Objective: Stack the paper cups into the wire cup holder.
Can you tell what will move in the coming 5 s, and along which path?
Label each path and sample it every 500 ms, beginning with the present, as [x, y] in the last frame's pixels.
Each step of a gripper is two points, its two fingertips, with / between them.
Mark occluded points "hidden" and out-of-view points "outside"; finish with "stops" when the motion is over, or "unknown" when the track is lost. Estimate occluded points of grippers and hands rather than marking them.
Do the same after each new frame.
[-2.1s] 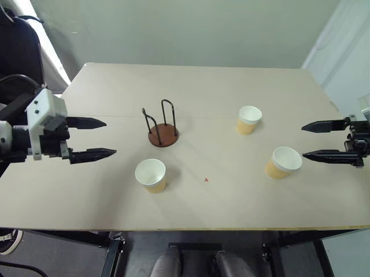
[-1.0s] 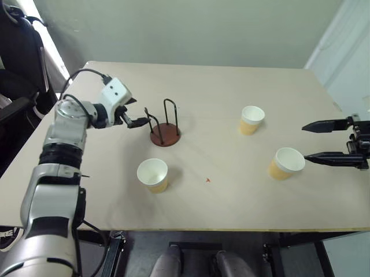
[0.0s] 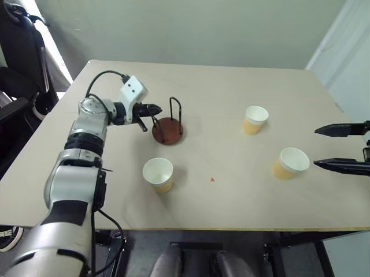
wire cup holder with wooden base: [166, 125] [202, 141] [216, 169] [214, 185] [214, 185] [212, 185] [211, 185] [210, 185] [207, 186] stops
yellow and white paper cup: [291, 163] [291, 163] [290, 162] [290, 162] [290, 162] [289, 162] [287, 161] [275, 153] [250, 133] [222, 141] [213, 161]
yellow and white paper cup: [255, 120] [255, 120] [254, 121] [254, 121] [254, 121] [253, 120] [251, 119] [250, 119] hidden [246, 118] [246, 118]
yellow and white paper cup: [159, 175] [160, 175] [160, 175] [160, 175] [160, 175] [157, 176] [155, 176] [153, 176] [150, 177] stops
left gripper: [161, 109]/[162, 111] [197, 120]/[198, 123] [214, 145]/[215, 149] [212, 158]/[213, 166] [202, 151]/[203, 174] [164, 129]/[165, 157] [139, 114]/[140, 146] [136, 115]/[138, 148] [135, 114]/[138, 147] [135, 116]/[138, 149] [134, 120]/[137, 153]
right gripper: [314, 132]/[313, 162] [314, 129]/[312, 160] [312, 131]/[311, 162] [310, 134]/[310, 165] [310, 133]/[309, 163] [297, 147]/[295, 174] [284, 158]/[282, 178] [274, 152]/[272, 163] [260, 132]/[257, 142] [235, 141]/[231, 151] [224, 154]/[224, 166]

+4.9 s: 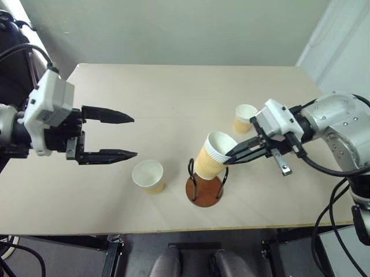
wire cup holder with wooden base: [206, 186] [205, 186] [204, 186] [204, 186] [204, 186] [202, 186] stops
yellow and white paper cup: [215, 155] [209, 178] [209, 178] [209, 178] [208, 178] [206, 178] [204, 178] [203, 178] [203, 178] [197, 178] [199, 178]
yellow and white paper cup: [246, 118] [246, 118] [245, 118] [244, 117] [241, 122] [227, 138] [213, 154] [210, 157] [210, 163] [203, 165] [206, 166]
yellow and white paper cup: [148, 177] [148, 177] [147, 177] [147, 177] [147, 177] [145, 177] [143, 178] [143, 178] [146, 177] [140, 178] [142, 178]
left gripper: [135, 121]/[138, 154] [131, 120]/[135, 153] [127, 122]/[132, 155] [120, 123]/[126, 156] [120, 124]/[127, 158] [123, 124]/[129, 158] [127, 125]/[132, 158] [126, 126]/[131, 159] [126, 129]/[130, 161] [132, 126]/[135, 156] [131, 132]/[134, 163]
right gripper: [226, 155]/[223, 163] [222, 143]/[228, 165] [245, 105]/[241, 128] [242, 116]/[238, 131] [240, 123]/[238, 128] [231, 138]/[228, 147] [222, 154]/[219, 165] [218, 157]/[216, 168] [223, 134]/[231, 163] [220, 124]/[226, 159] [198, 119]/[205, 154]

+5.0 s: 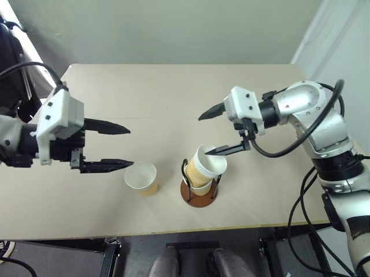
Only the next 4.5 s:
wire cup holder with wooden base: [201, 186] [201, 186] [202, 186] [203, 185] [205, 185] [207, 185] stops
yellow and white paper cup: [199, 178] [202, 178] [204, 178] [205, 178] [206, 178] [209, 178] stops
yellow and white paper cup: [206, 166] [201, 170] [204, 173] [206, 174] [207, 174] [210, 174] stops
yellow and white paper cup: [142, 178] [142, 178] [144, 178] [146, 177] [150, 173] [170, 155] [203, 149] [206, 163] [213, 169] [213, 170]
left gripper: [131, 132]/[134, 163] [130, 134]/[134, 165] [136, 141]/[139, 167] [143, 149]/[145, 170] [154, 155]/[157, 163] [173, 134]/[177, 140] [211, 125]/[213, 133] [216, 144]/[216, 151] [226, 137]/[213, 160] [169, 131]/[167, 156]
right gripper: [198, 119]/[205, 154] [181, 118]/[188, 154] [220, 130]/[230, 169] [268, 149]/[283, 193] [285, 149]/[298, 193] [287, 145]/[301, 193] [296, 149]/[309, 201] [297, 156]/[308, 209] [294, 158]/[304, 211] [302, 144]/[304, 180]

